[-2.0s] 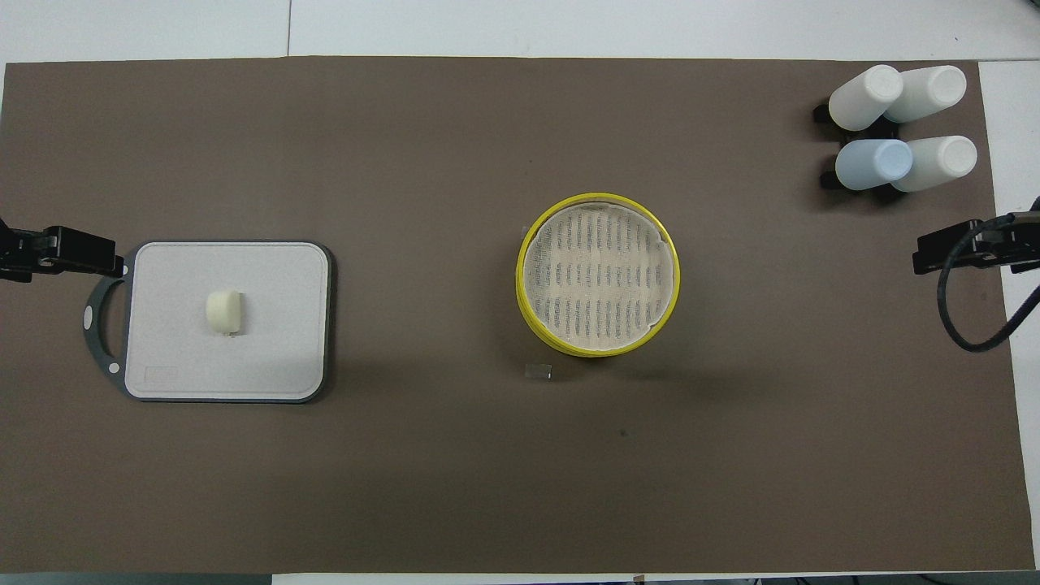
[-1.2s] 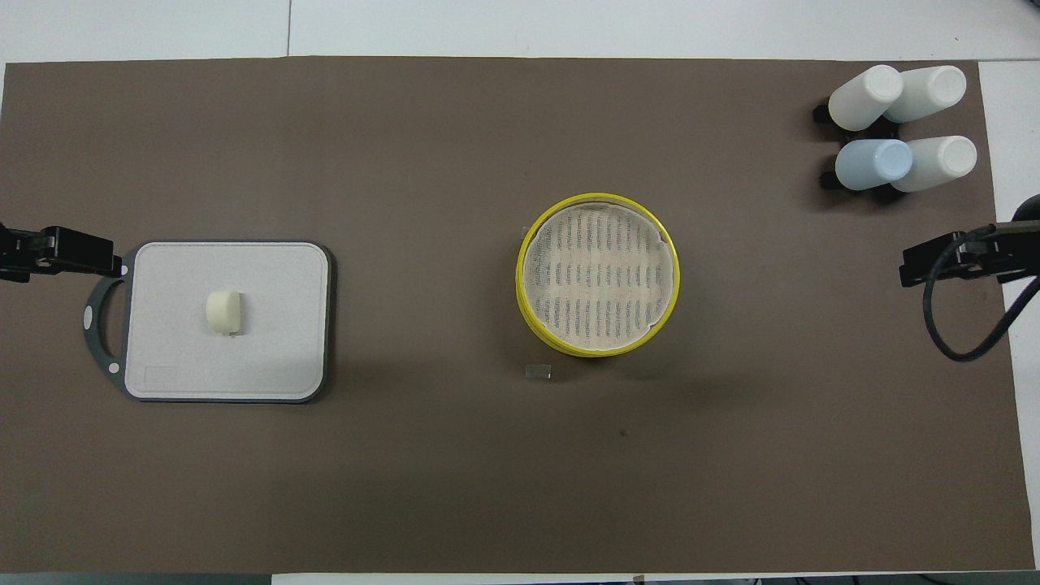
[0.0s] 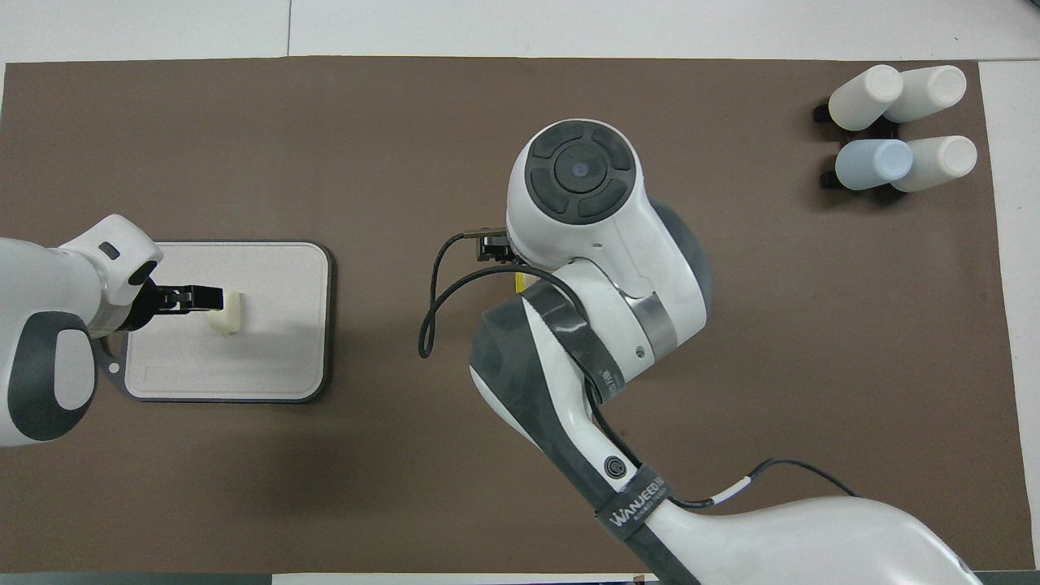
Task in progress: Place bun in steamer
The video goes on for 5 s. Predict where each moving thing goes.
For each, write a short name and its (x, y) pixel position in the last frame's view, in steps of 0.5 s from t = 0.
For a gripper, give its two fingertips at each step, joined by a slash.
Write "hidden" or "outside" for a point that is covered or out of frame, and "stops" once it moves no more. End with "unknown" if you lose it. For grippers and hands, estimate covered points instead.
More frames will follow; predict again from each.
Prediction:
small white bun: (224, 312) (224, 312) (224, 312) (223, 313) (224, 299) (265, 267) (426, 263) hidden hidden hidden (583, 273)
yellow-rimmed steamer lid: (598, 275) (598, 275) (598, 275) (598, 276) (607, 272) hidden (936, 226) (941, 248) (937, 255) (931, 255) (842, 243)
robot's left gripper: (215, 300)/(152, 305) (238, 299)/(180, 304) (243, 303)/(188, 308) (230, 305)/(209, 307) (229, 295)/(214, 297) (257, 251)/(240, 255) (439, 238)/(421, 244) (570, 261)/(552, 265) (591, 267)/(568, 271) (603, 258)/(543, 269) (423, 193)/(353, 220)
robot's right gripper: (572, 254)/(503, 256) (546, 279)/(483, 283) (543, 286)/(487, 291) (524, 290)/(515, 291) (523, 289)/(518, 290) (600, 254)/(593, 255) (821, 237)/(815, 239) (883, 270)/(878, 272) (872, 282)/(866, 284) (869, 279)/(864, 281) (781, 260)/(776, 261)

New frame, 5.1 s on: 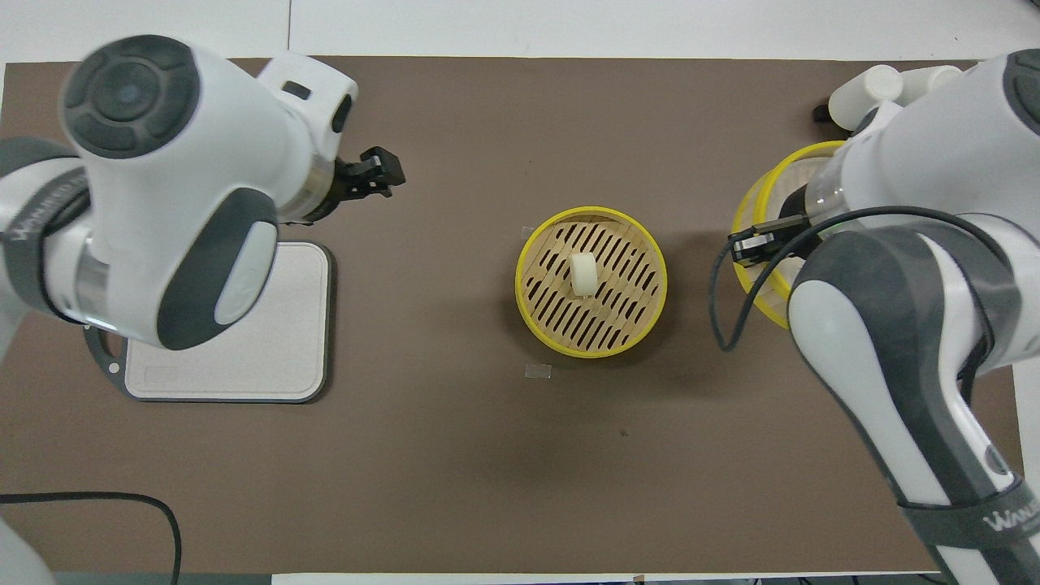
yellow-rimmed steamer lid: (827, 240) hidden (605, 265) (600, 267) (596, 272) stops
robot's left gripper: (391, 187)/(320, 215) (222, 186)/(143, 205) (166, 219)/(82, 230) (156, 261)/(72, 273) (147, 271)/(61, 278) stops
robot's right gripper: (757, 258)/(751, 259) (572, 256)/(566, 257) (538, 275)/(532, 276) (523, 281)/(518, 282) (521, 286)/(516, 287) (520, 287)/(514, 287) (532, 288)/(503, 291) (596, 252)/(532, 251) (801, 246)/(725, 234) (912, 264)/(831, 255) (945, 262)/(862, 249)

